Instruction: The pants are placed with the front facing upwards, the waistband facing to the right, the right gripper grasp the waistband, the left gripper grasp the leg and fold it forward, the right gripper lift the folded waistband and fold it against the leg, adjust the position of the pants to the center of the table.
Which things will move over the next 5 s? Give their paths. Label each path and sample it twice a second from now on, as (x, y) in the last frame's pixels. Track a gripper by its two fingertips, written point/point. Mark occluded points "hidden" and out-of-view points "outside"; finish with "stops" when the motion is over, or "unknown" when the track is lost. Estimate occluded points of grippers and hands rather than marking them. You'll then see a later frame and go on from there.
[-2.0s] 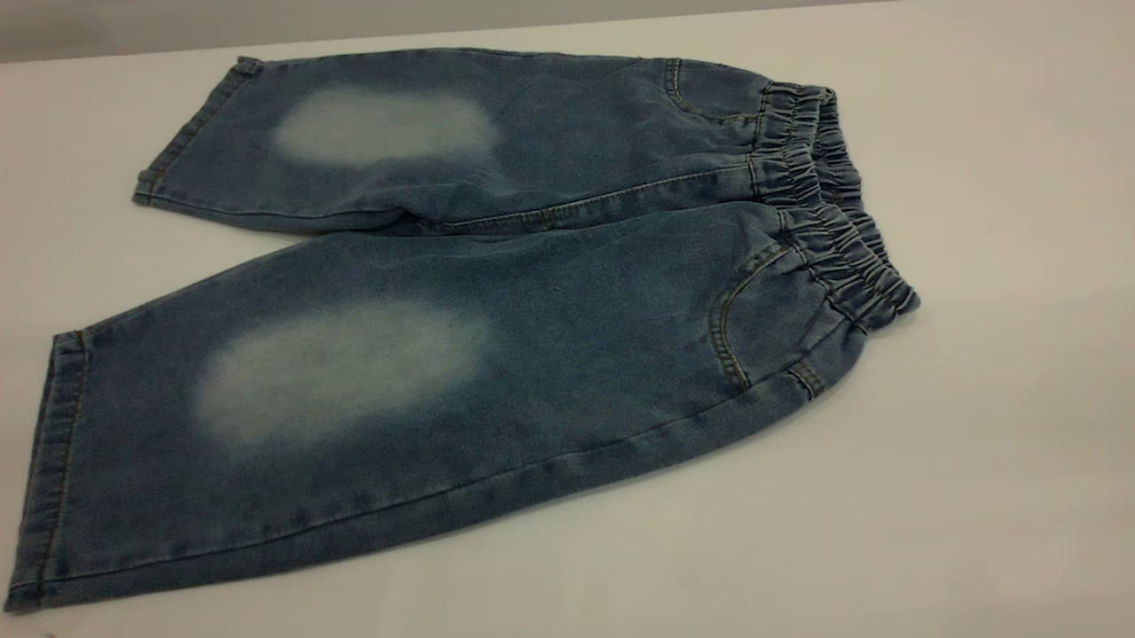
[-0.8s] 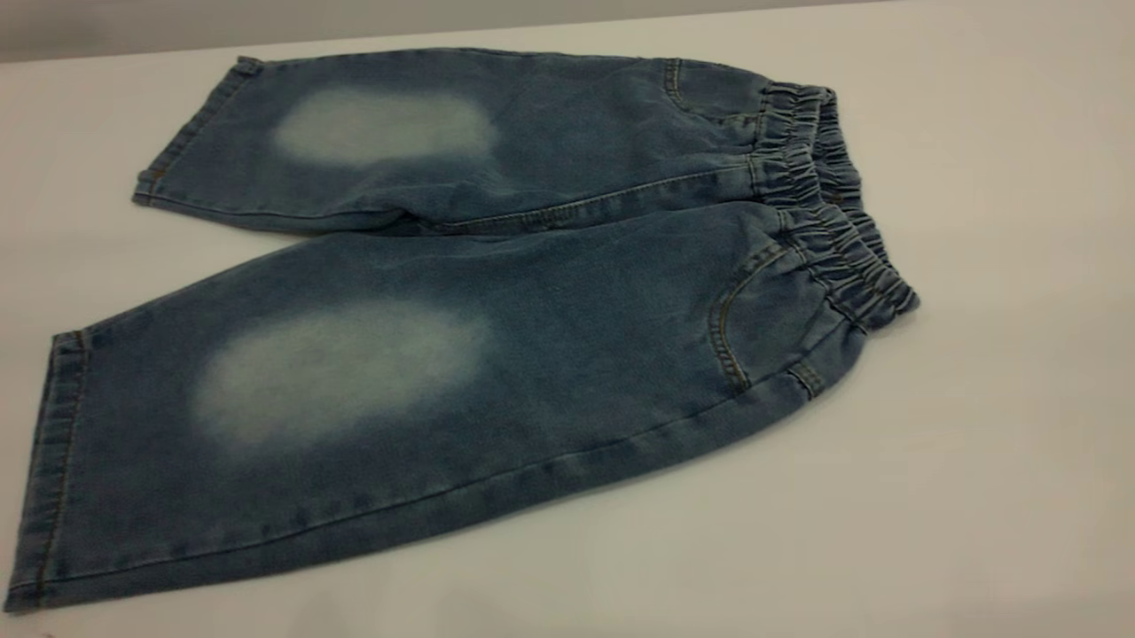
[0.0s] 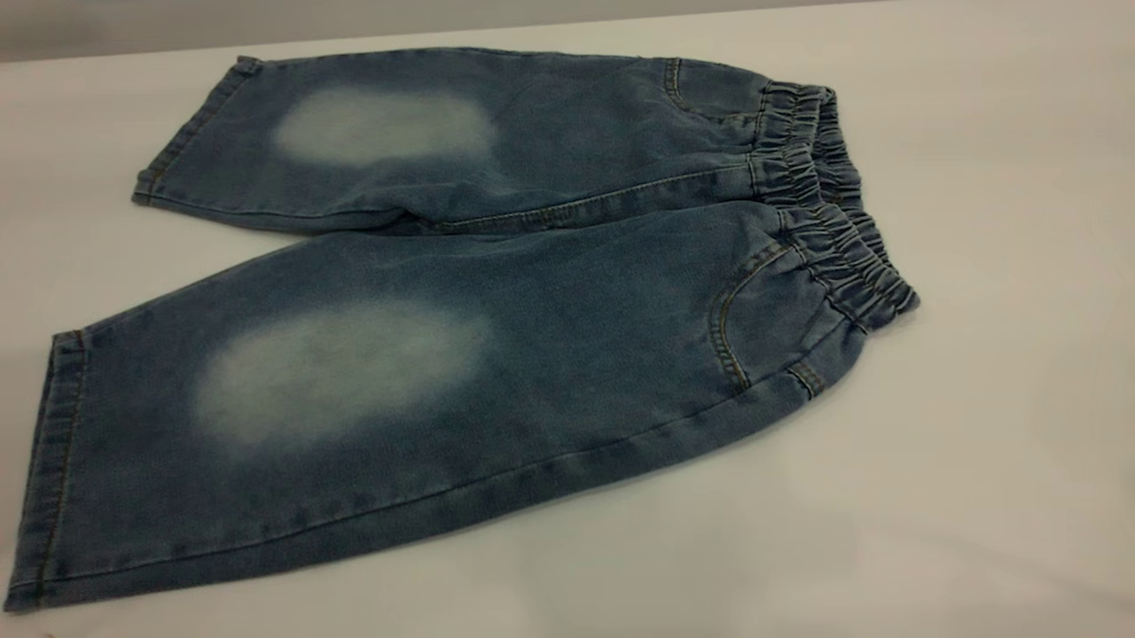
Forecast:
robot's right gripper: outside outside (1077, 59)/outside (959, 194)/(1036, 228) (896, 269)/(959, 306) (898, 260)/(955, 298) (881, 299)/(935, 335) (857, 302)/(905, 343) (847, 295)/(890, 333) (861, 313)/(875, 326) (860, 282)/(862, 284)

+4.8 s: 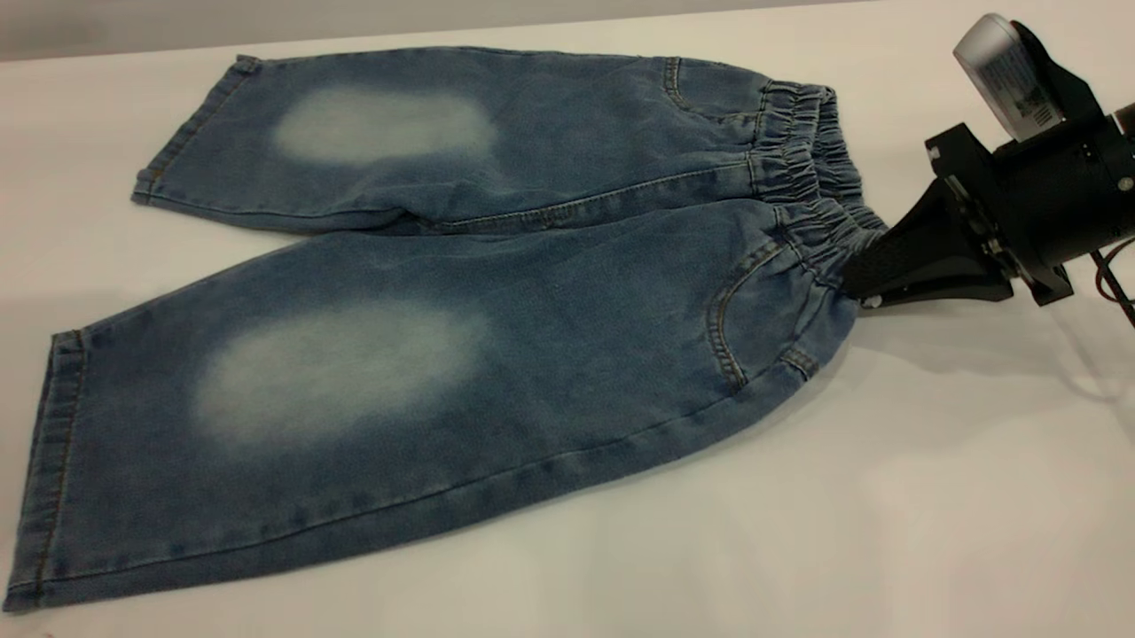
robot's left gripper: outside outside outside outside/(3, 349) (16, 421)/(99, 440) (5, 472)/(86, 497) outside/(69, 567) (13, 559)/(91, 590) (28, 583)/(105, 613) (49, 568)/(126, 595) (47, 597)/(125, 623)
robot's right gripper: (860, 304)/(862, 306) (869, 233)/(871, 235) (877, 177)/(879, 179) stops

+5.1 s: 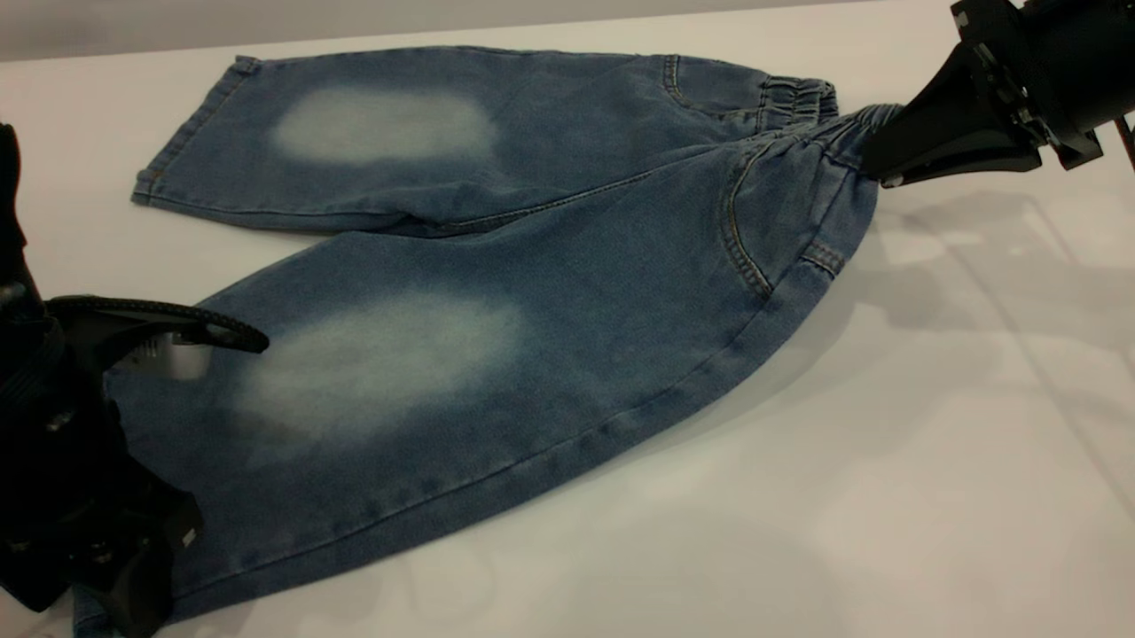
blue denim pants: (450, 294) (449, 292) (453, 285) (462, 268) (469, 248) (480, 210) (476, 167) (471, 125) (469, 102) stops
robot's left gripper: (49, 598)/(127, 623) (83, 606)/(101, 612) (85, 576)/(94, 578) (55, 472)/(65, 474) (41, 401)/(51, 403) (72, 228)/(82, 230) (121, 94)/(131, 95) (187, 44)/(196, 45) outside outside outside
robot's right gripper: (881, 179)/(883, 181) (880, 179)/(883, 181) (883, 156)/(885, 158) (883, 146)/(885, 148) (882, 143)/(884, 145) (874, 97)/(876, 99) (879, 29)/(882, 32) (884, 29)/(886, 31) (871, 34)/(874, 36) (852, 18)/(854, 20) (842, 34)/(844, 35)

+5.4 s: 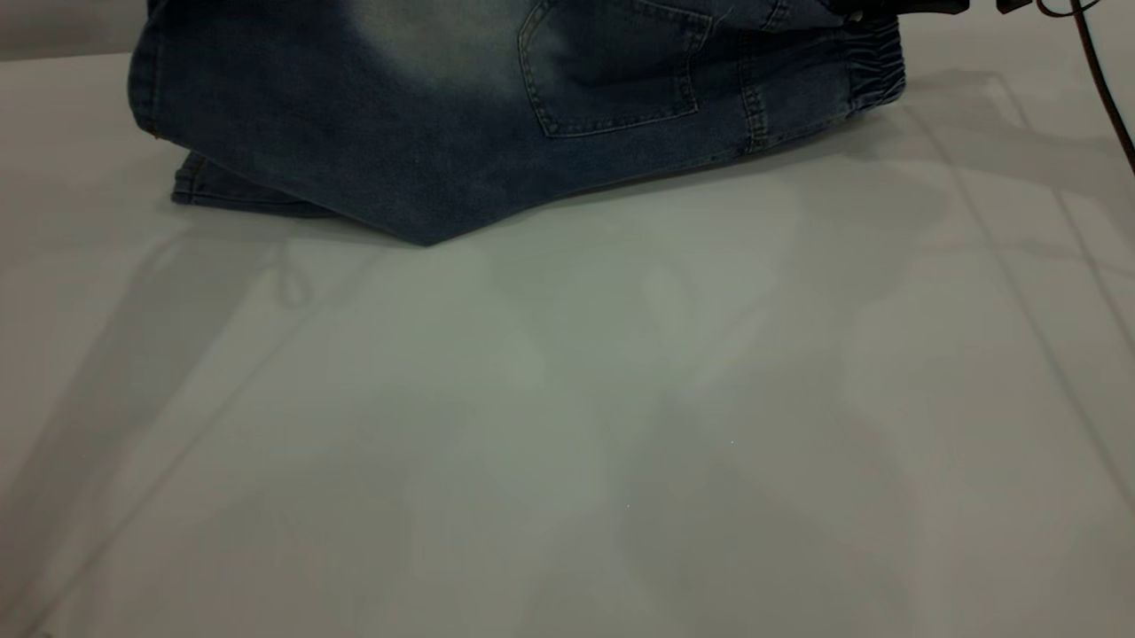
blue denim pants: (468, 94) (468, 96) (465, 98) (459, 105) (454, 117) stops
robot's left gripper: outside outside outside outside (207, 18)/(214, 18) (232, 31)/(239, 32) (236, 39)/(244, 40) (206, 31)/(262, 34) (217, 49)/(279, 47) outside outside
robot's right gripper: (848, 18)/(850, 20) (832, 6)/(845, 15) outside/(859, 12) outside/(850, 12) outside/(846, 17) outside/(847, 19) outside/(846, 19) outside/(847, 21) outside/(952, 41) (905, 67)/(944, 109) (879, 69)/(916, 115)

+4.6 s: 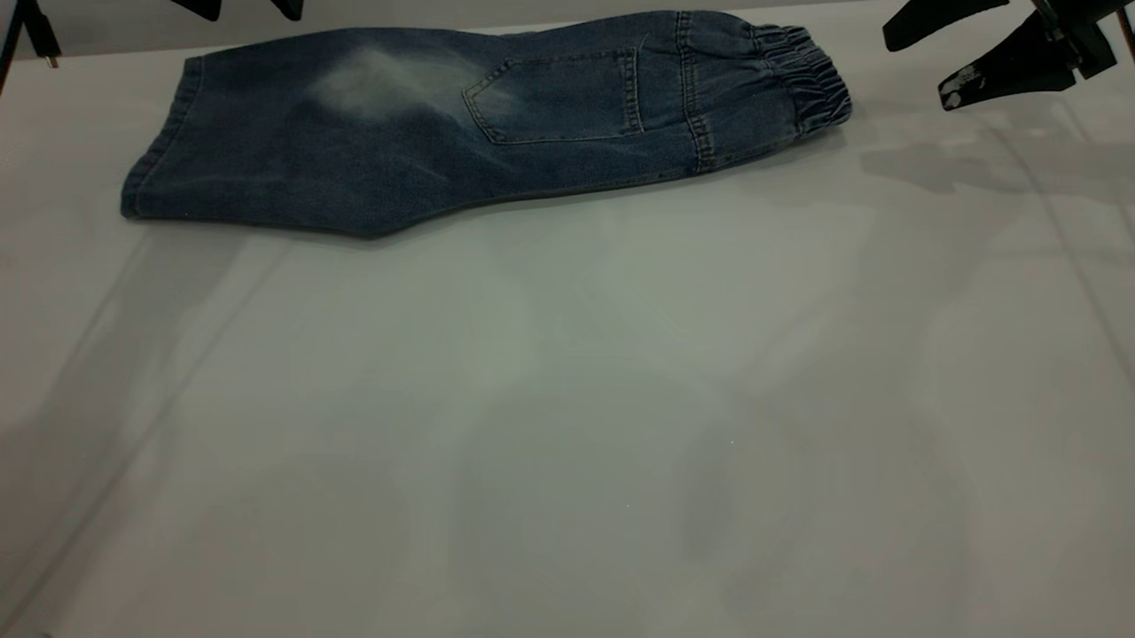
robot's left gripper: outside outside outside outside outside outside outside outside outside (408, 18)/(467, 25) (440, 68)/(497, 79)
robot's right gripper: (903, 66)/(942, 108) (866, 78)/(899, 127) (851, 78)/(882, 133) (830, 82)/(861, 136) (816, 97)/(845, 153) (796, 76)/(825, 130) (772, 81)/(799, 128) (778, 79)/(782, 86) (790, 50)/(794, 57) (775, 62)/(780, 67) (769, 36)/(774, 41)

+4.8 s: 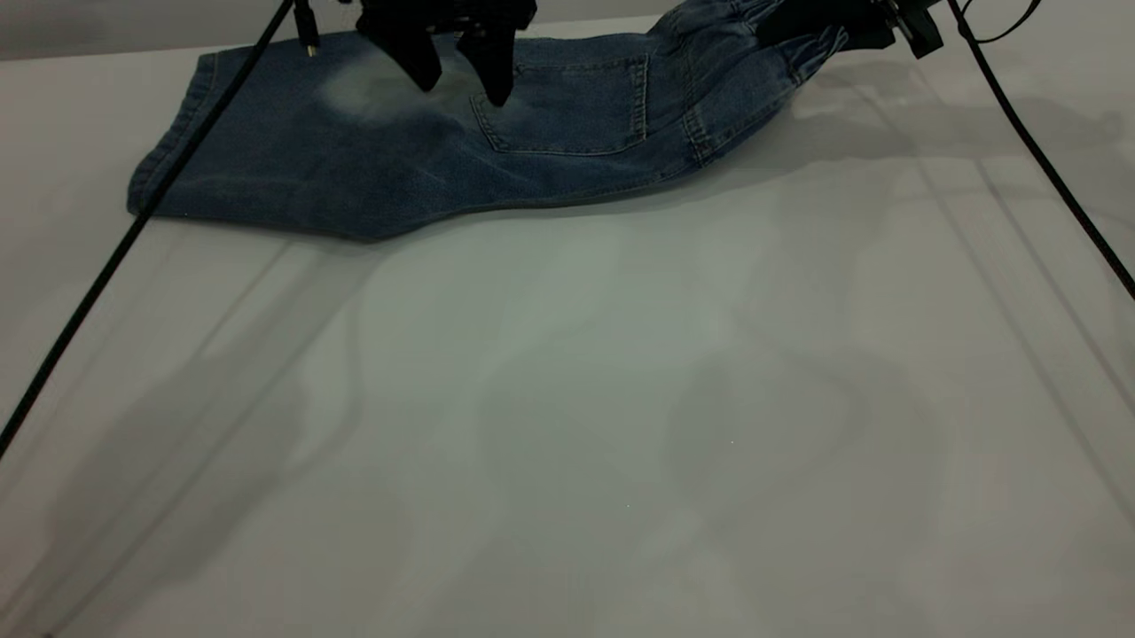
blue denim pants: (459, 119) (444, 119) (429, 119) (421, 117) (420, 115) (420, 115) (420, 115) (419, 115) (383, 112) (363, 112) (360, 118)
robot's left gripper: (445, 67)/(502, 77) (438, 109)/(494, 121) (439, 111)/(494, 123) (435, 114)/(490, 126) (358, 16)/(415, 38) (324, 30)/(383, 43) (322, 69)/(380, 82) (323, 106)/(380, 119) (325, 116)/(381, 128) (324, 117)/(381, 129) (311, 31)/(369, 44)
robot's right gripper: (774, 60)/(779, 66) (735, 12)/(740, 17) outside outside outside outside outside outside outside outside outside

